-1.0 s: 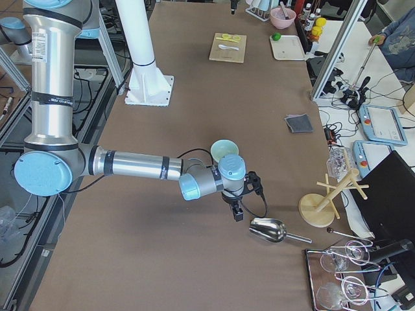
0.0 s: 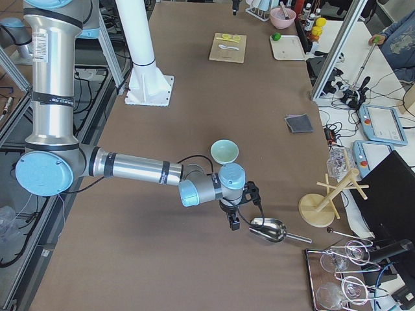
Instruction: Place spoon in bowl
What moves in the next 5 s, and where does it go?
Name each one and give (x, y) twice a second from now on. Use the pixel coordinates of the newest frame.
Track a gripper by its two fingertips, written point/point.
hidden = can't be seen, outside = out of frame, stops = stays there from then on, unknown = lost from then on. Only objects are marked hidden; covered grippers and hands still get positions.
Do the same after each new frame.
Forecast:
right gripper (near arm): (235, 230)/(234, 226) (236, 226)/(235, 222) (236, 218)/(235, 215) (234, 214)/(234, 210) (230, 212)/(230, 208) (227, 210)/(227, 206) (228, 199)/(228, 195) (230, 187)/(230, 183) (231, 178)/(231, 174) (231, 174)/(231, 170) (231, 169)/(231, 165)
left gripper (far arm): (235, 16)/(235, 14) outside outside outside outside outside outside outside (238, 22)/(238, 20) (238, 30)/(238, 28) (237, 38)/(237, 36)

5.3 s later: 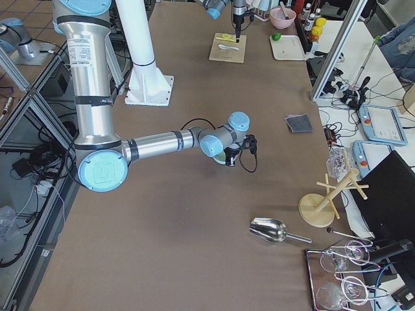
mint green bowl: (224, 152) (221, 129) (218, 106) (215, 89) stops
white spoon: (228, 47) (228, 47) (228, 47) (226, 52) (220, 65) (215, 74) (209, 83) (206, 87) stops
right gripper (near arm): (231, 167)/(231, 163) (224, 141)/(224, 138) (218, 116)/(218, 113) (214, 99)/(214, 97) (218, 104)/(218, 101) (224, 115)/(224, 111) (231, 125)/(231, 122) (241, 148)/(241, 145) (256, 184)/(255, 180) (259, 202)/(257, 198) (259, 216)/(257, 212)
left gripper (far arm): (237, 43)/(237, 40) (236, 45)/(236, 43) (234, 48)/(234, 45) (231, 53)/(231, 51) (224, 65)/(224, 63) (225, 68)/(225, 66) (226, 71)/(226, 69) (231, 59)/(231, 57) (240, 32)/(240, 29) outside outside

